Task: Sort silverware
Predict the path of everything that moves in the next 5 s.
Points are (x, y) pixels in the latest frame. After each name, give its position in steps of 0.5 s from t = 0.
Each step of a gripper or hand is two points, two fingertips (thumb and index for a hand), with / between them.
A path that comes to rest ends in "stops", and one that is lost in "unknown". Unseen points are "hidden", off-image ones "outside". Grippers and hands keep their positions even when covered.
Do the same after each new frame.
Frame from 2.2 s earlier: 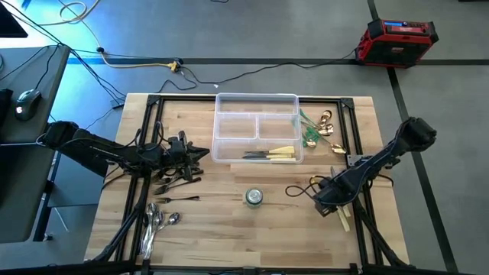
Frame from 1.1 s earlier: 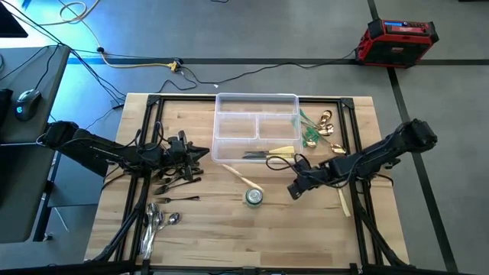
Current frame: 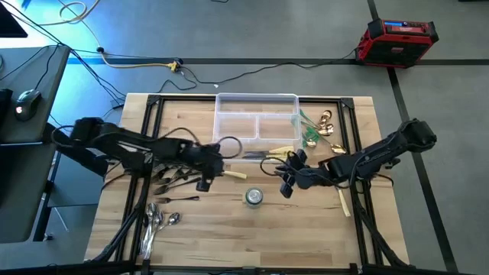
cream-handled knife: (222, 171) (223, 173) (226, 171) (228, 169) (228, 170) (232, 169) (235, 169) (237, 169) (238, 170) (241, 171) (252, 177)
robot's left gripper: (224, 172)/(223, 175) (228, 173)/(226, 178) (229, 173)/(229, 173) (238, 166)/(238, 166) (227, 168)/(227, 168) (237, 170)/(237, 170) (234, 167)/(234, 167) (243, 172)/(243, 172) (240, 171)/(240, 171) (238, 168)/(238, 168) (248, 171)/(248, 171)

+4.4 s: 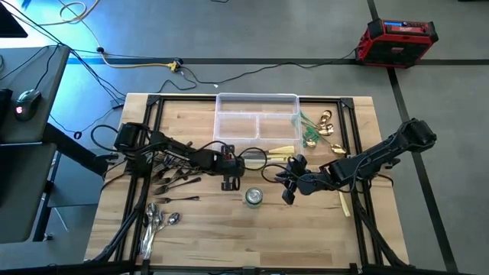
cream-handled knife: (238, 170) (249, 176) (256, 179) (255, 179) (265, 177) (268, 177) (264, 181) (260, 185) (261, 188) (263, 190) (270, 187)
robot's left gripper: (237, 167)/(237, 167) (250, 174)/(250, 174) (236, 165)/(236, 165) (231, 174)/(231, 174) (228, 172)/(228, 172) (229, 173)/(229, 173) stops
robot's right gripper: (275, 178)/(276, 176) (275, 178)/(276, 176) (266, 179)/(268, 174) (267, 182)/(268, 174) (268, 180)/(268, 178) (275, 153)/(275, 153) (269, 182)/(270, 181) (262, 201)/(265, 192) (266, 200)/(270, 193) (274, 194)/(275, 193) (283, 171)/(283, 171)

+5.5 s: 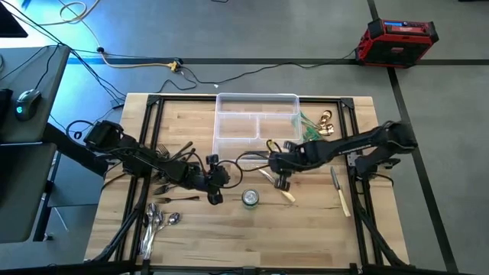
cream-handled knife: (276, 185) (276, 185) (274, 185) (271, 178) (270, 159) (268, 153) stops
cream-handled knife: (340, 191) (340, 191) (340, 191) (340, 191) (340, 191) (340, 191) (340, 191) (340, 191) (340, 191) (329, 192) (307, 190)
robot's right gripper: (277, 170)/(277, 170) (282, 197)/(285, 190) (286, 197)/(287, 195) (285, 191)/(286, 189) (282, 160)/(282, 158) (283, 154)/(283, 149) (291, 162)/(293, 155) (324, 197)/(327, 192) (346, 198)/(346, 198) (328, 199)/(328, 199) (301, 191)/(302, 190)

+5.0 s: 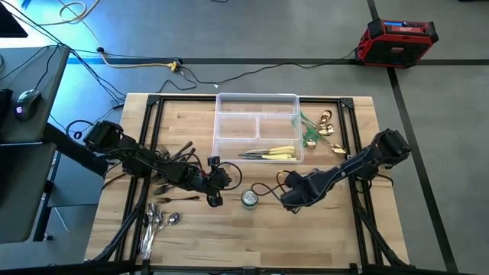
cream-handled knife: (307, 190) (305, 191) (311, 195) (314, 197) (311, 196) (308, 196) (306, 189) (283, 174) (265, 150) (268, 149) (269, 148)
robot's right gripper: (301, 191)/(302, 190) (285, 200)/(288, 196) (306, 218)/(309, 215) (308, 208)/(312, 205) (312, 207)/(318, 204) (312, 207)/(316, 204) (315, 205)/(316, 205) (293, 174)/(294, 173) (276, 151)/(276, 149) stops

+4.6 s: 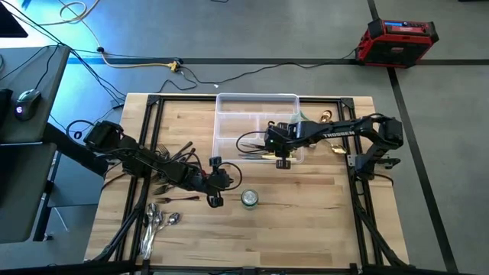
green-handled gold spoon: (327, 141) (327, 141) (327, 141) (327, 141) (327, 141) (327, 141) (327, 141) (327, 141) (326, 138) (316, 126) (278, 93)
robot's left gripper: (233, 181)/(233, 181) (233, 181)/(233, 181) (233, 181)/(233, 181) (233, 181)/(233, 181) (231, 181)/(231, 181) (234, 181)/(234, 181) (233, 182)/(233, 182) (233, 183)/(233, 183) (233, 184)/(233, 184) (233, 182)/(233, 182) (234, 170)/(234, 170)
robot's right gripper: (277, 151)/(277, 148) (279, 152)/(279, 149) (281, 150)/(281, 146) (285, 151)/(287, 142) (309, 155)/(312, 146) (324, 152)/(329, 146) (320, 144)/(325, 138) (325, 144)/(329, 140) (329, 147)/(329, 147) (316, 126)/(316, 126) (277, 93)/(277, 93)

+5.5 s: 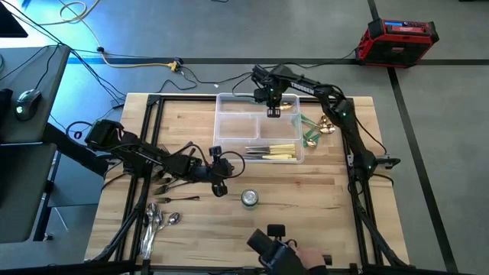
black camera: (277, 253) (283, 251) (315, 254) (343, 250) (337, 257) (335, 262) (340, 264) (343, 266) stops
human hand: (298, 260)/(293, 246) (302, 255)/(296, 241) (340, 267)/(335, 255) outside outside outside outside outside outside outside outside
robot's right gripper: (272, 107)/(272, 107) (276, 107)/(276, 104) (292, 95)/(293, 90) (315, 103)/(317, 99) (321, 129)/(323, 124) (323, 133)/(324, 129) (327, 129)/(327, 129) (317, 130)/(317, 129) (318, 132)/(323, 126) (316, 131)/(319, 127) (322, 129)/(322, 129)

